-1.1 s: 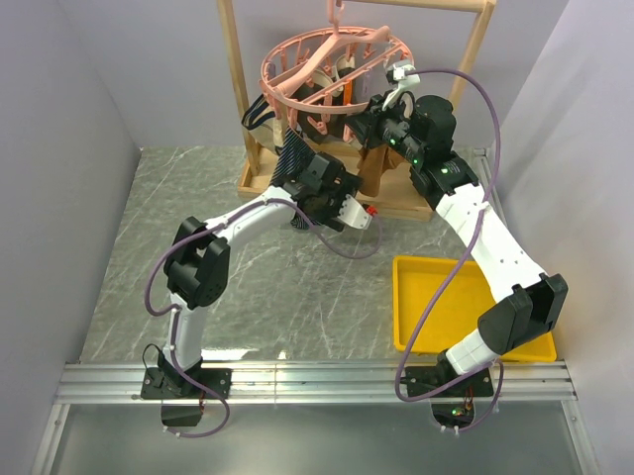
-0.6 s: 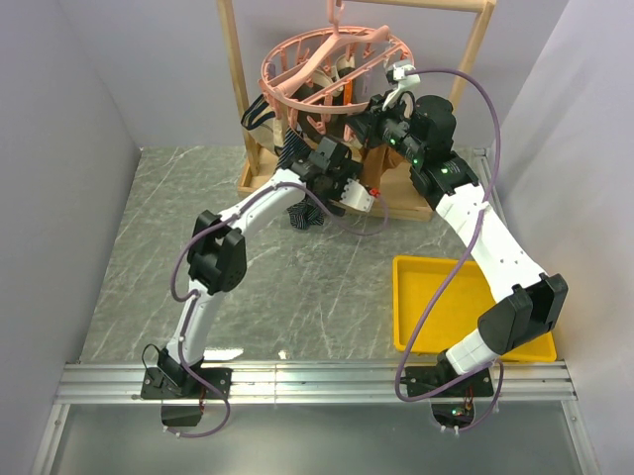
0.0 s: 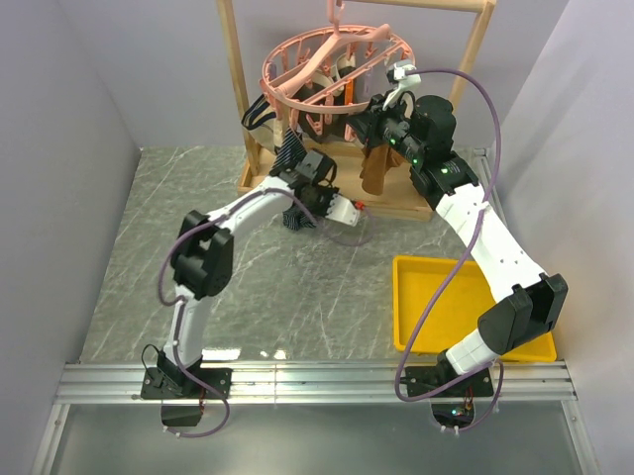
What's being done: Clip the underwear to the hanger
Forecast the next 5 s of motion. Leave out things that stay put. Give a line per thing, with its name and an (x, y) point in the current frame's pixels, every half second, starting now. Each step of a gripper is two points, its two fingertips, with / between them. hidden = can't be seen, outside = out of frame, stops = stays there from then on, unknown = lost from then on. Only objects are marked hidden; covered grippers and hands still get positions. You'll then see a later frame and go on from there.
dark striped underwear: (295, 179) (295, 181) (307, 178) (318, 180) (321, 180) (322, 179) (323, 178) stops
robot's left gripper: (319, 203)/(317, 207) (317, 190)/(317, 190) (319, 164)/(319, 164) (328, 151)/(328, 151) (336, 156)/(336, 156) (336, 154)/(336, 154) (336, 150)/(336, 150) (338, 146)/(338, 146) (339, 143)/(339, 143) (338, 138)/(338, 138) (338, 137)/(338, 137)

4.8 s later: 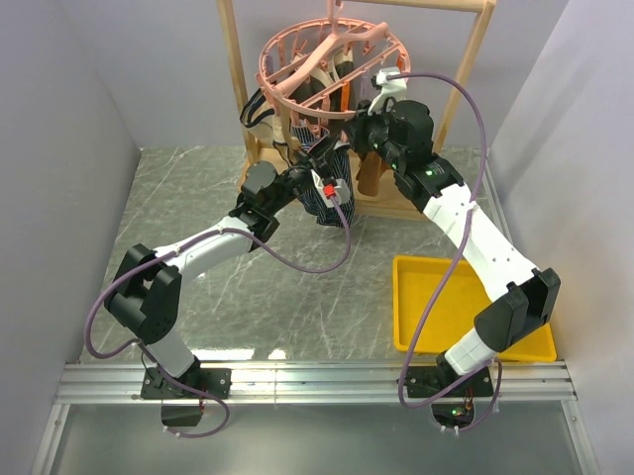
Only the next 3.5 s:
robot's left gripper: (338, 138)/(338, 138) (337, 137)/(337, 137) (337, 137)/(337, 137) (332, 140)/(335, 148) (324, 152)/(336, 189) (294, 169)/(315, 201) (249, 176)/(277, 188) (212, 208)/(242, 210)
robot's right gripper: (344, 125)/(346, 124) (338, 127)/(349, 125) (336, 130)/(356, 127) (331, 133)/(362, 128) (361, 127)/(394, 120) (386, 157)/(419, 145) (391, 197)/(423, 184) (392, 233)/(423, 223)

